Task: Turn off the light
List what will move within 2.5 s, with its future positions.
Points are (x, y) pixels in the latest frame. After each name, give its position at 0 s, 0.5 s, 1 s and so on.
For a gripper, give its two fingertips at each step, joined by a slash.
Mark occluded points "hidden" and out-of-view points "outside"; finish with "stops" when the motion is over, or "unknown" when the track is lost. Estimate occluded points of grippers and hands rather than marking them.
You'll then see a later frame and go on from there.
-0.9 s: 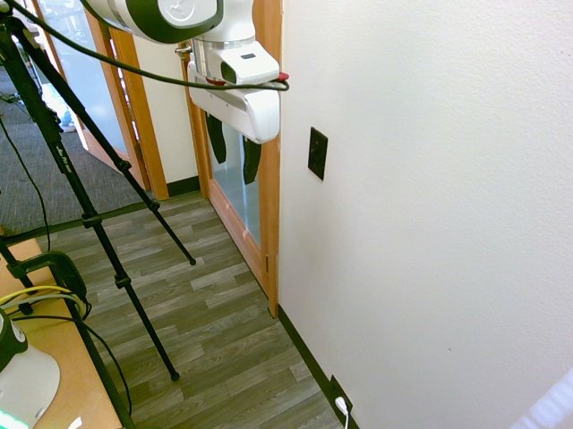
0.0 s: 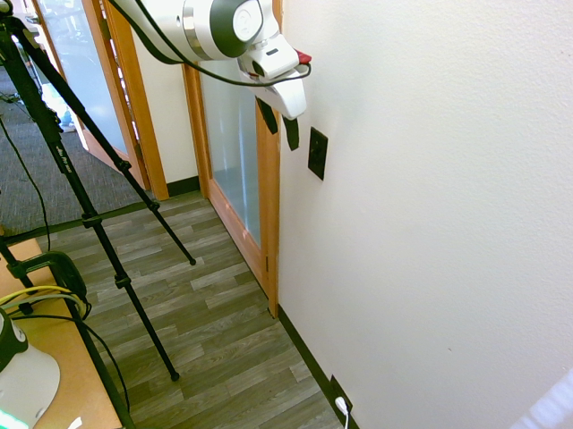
gripper: (289, 147)/(270, 134) (310, 144)/(293, 131) (320, 145)/(302, 132) (319, 146)/(304, 135) (315, 143)/(309, 139) (313, 146)/(312, 145)

